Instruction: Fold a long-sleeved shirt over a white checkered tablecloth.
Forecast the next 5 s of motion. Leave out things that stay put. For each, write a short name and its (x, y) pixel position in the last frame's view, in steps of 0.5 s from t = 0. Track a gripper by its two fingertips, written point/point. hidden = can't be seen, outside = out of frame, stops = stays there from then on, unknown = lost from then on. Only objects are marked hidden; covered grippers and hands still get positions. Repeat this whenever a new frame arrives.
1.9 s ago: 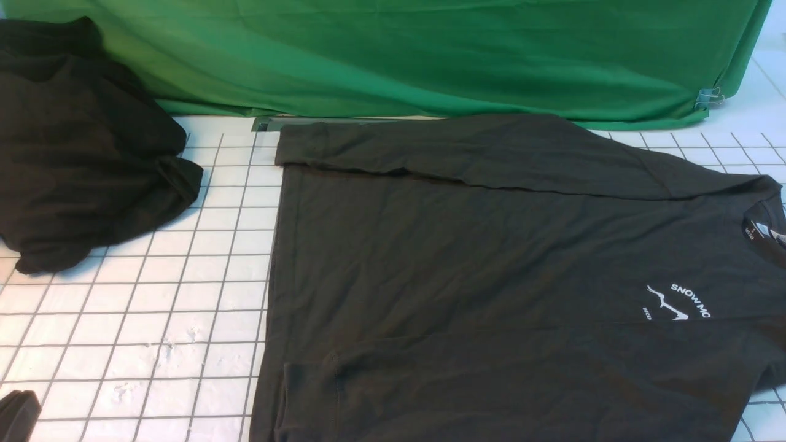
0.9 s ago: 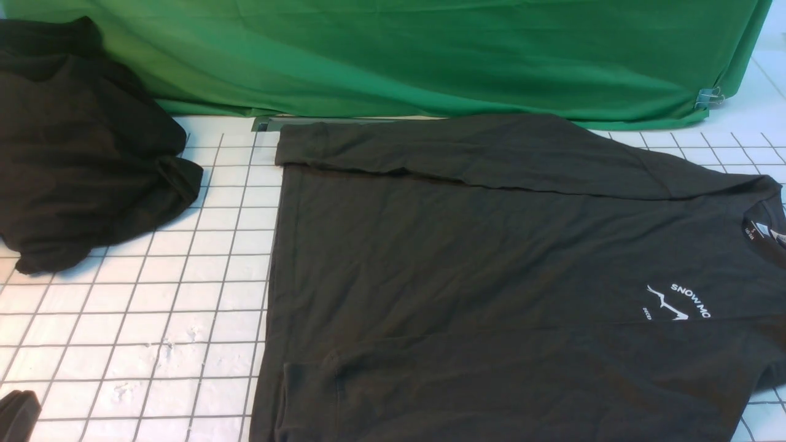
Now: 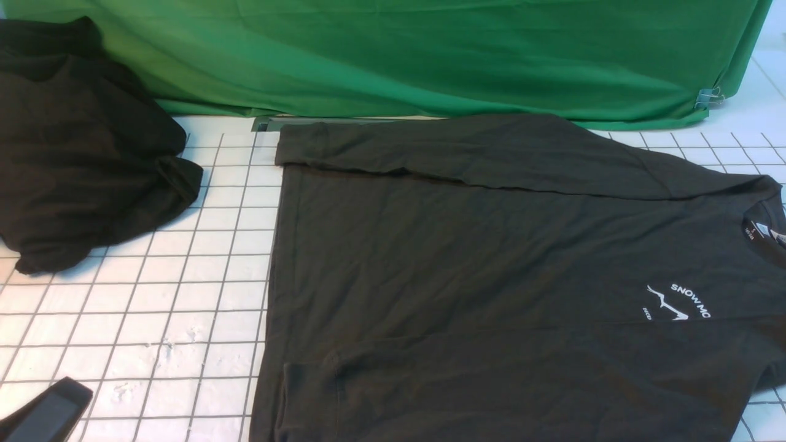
black long-sleeved shirt: (516, 290) (516, 290) (516, 290) (516, 290) (516, 290) (513, 286) (508, 279) (504, 273) stops
robot's left gripper: (75, 392)/(76, 392) (17, 327)/(17, 327) (167, 290)/(168, 290) (282, 342)/(299, 343) (288, 366)/(322, 369) (303, 370)/(305, 370) (334, 189)/(336, 189) (308, 177)/(309, 177) (288, 158)/(313, 152) (285, 179)/(312, 163) (303, 158)/(325, 136)

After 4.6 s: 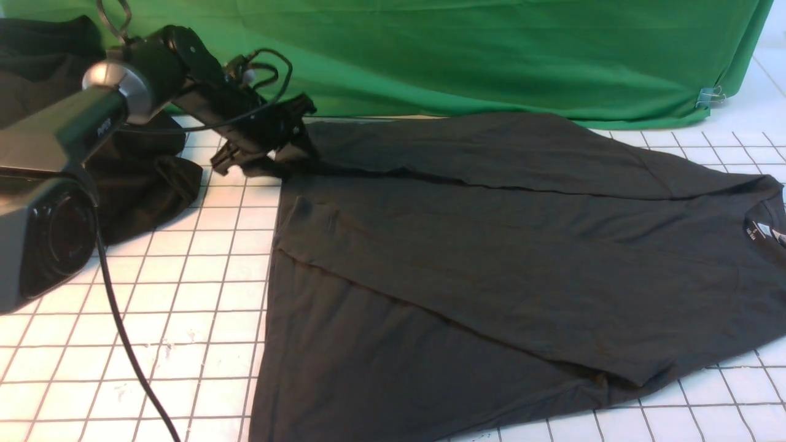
robot's left gripper: (290, 170)/(316, 152) (301, 159)/(324, 138) (283, 143)/(307, 125) (305, 171)/(330, 148) (309, 166)/(332, 135) (323, 150)/(325, 148) (317, 65)/(319, 63) (298, 286)/(300, 284) (273, 285)/(317, 270) (236, 386)/(297, 375) outside

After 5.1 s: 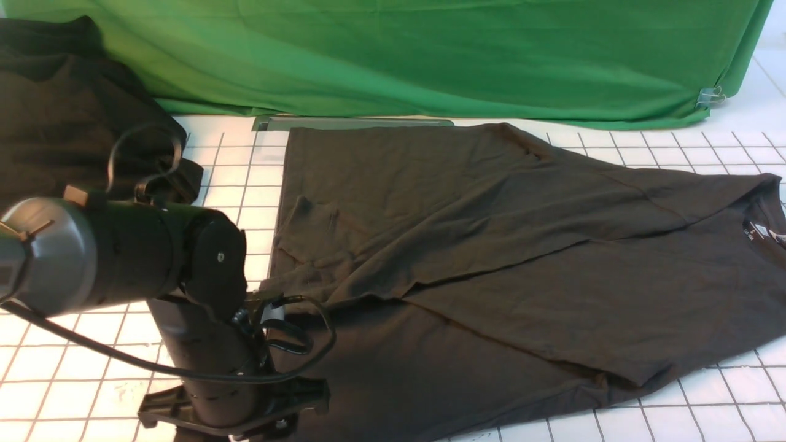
black long-sleeved shirt: (504, 277) (504, 277) (502, 275) (501, 272) (501, 271) (501, 270) (501, 269) (505, 275) (510, 282) (513, 284) (513, 262)
robot's left gripper: outside outside (249, 393)/(251, 393) (204, 369)/(205, 368) (209, 368)/(211, 368) (209, 369)/(211, 369) (211, 369)/(213, 368) (196, 398)/(198, 398) (186, 414)/(188, 413) (266, 211)/(267, 210) (287, 151)/(289, 151)
robot's right gripper: outside outside (683, 405)/(722, 379) (577, 414)/(611, 361) (562, 402)/(589, 349) (585, 392)/(612, 348) (591, 377)/(594, 371) (640, 421)/(642, 418) (676, 432)/(679, 429) (659, 282)/(662, 280) (602, 200)/(605, 198)

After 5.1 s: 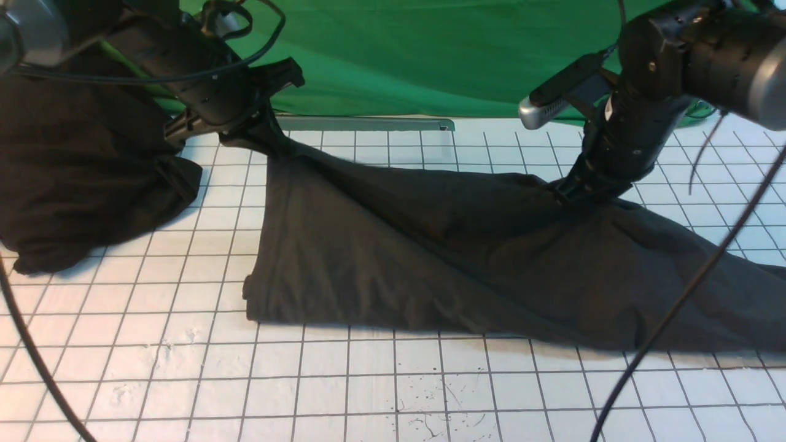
black long-sleeved shirt: (513, 258) (513, 248) (513, 241) (513, 244) (513, 244) (513, 244) (515, 244) (517, 245) (521, 245) (522, 246) (529, 247)
robot's left gripper: (279, 149)/(281, 149) (287, 165)/(288, 164) (283, 155)/(285, 154) (262, 146)/(287, 129) (242, 39)/(265, 27) (253, 39)/(255, 38) stops
robot's right gripper: (595, 196)/(597, 194) (577, 186)/(579, 184) (564, 172)/(571, 169) (572, 167)/(614, 141) outside outside outside outside outside (780, 276)/outside outside

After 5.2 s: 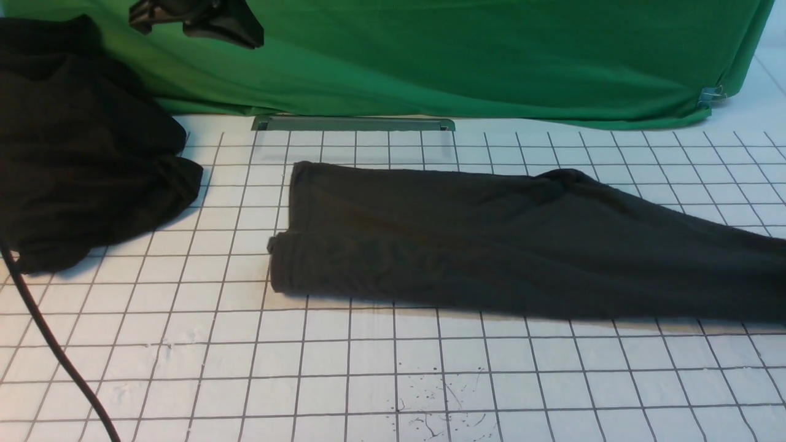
black long-sleeved shirt: (533, 248) (575, 244) (558, 243) (527, 244) (496, 244) (499, 248) (503, 251) (506, 254) (516, 295) (527, 336) (528, 343)
robot's left gripper: (255, 39)/(257, 38) (251, 40)/(253, 39) (251, 40)/(253, 39) (252, 39)/(255, 39) (329, 90)/(331, 89) (327, 262)/(345, 262) (340, 283)/(378, 282) (367, 295)/(368, 295) (365, 371)/(365, 371) (363, 370)/(364, 370) (321, 396)/(368, 398)
robot's right gripper: outside outside (497, 108)/(507, 109) (371, 170)/(421, 165) (631, 82)/(632, 82) (633, 303)/(678, 292) (606, 322)/(640, 314) (641, 322)/(644, 321) (690, 407)/(693, 406) (689, 433)/(701, 431) outside/(772, 433)

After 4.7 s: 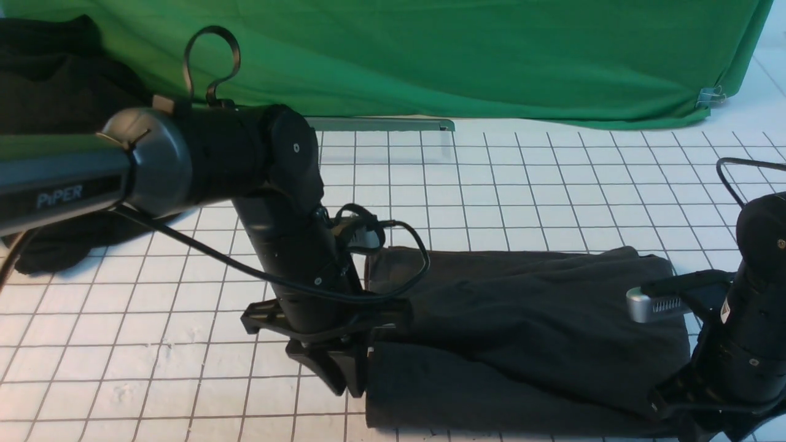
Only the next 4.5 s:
robot's left gripper: (347, 387)/(359, 388) (311, 368)/(368, 373) (346, 302)/(355, 302) (356, 290)/(356, 290) (360, 281)/(360, 281) (361, 279)/(361, 279) (351, 263)/(351, 263) (214, 213)/(214, 213) (90, 237)/(91, 237) (145, 323)/(146, 323)
robot's right gripper: outside/(724, 436) (783, 420)/outside outside outside outside outside outside outside stops

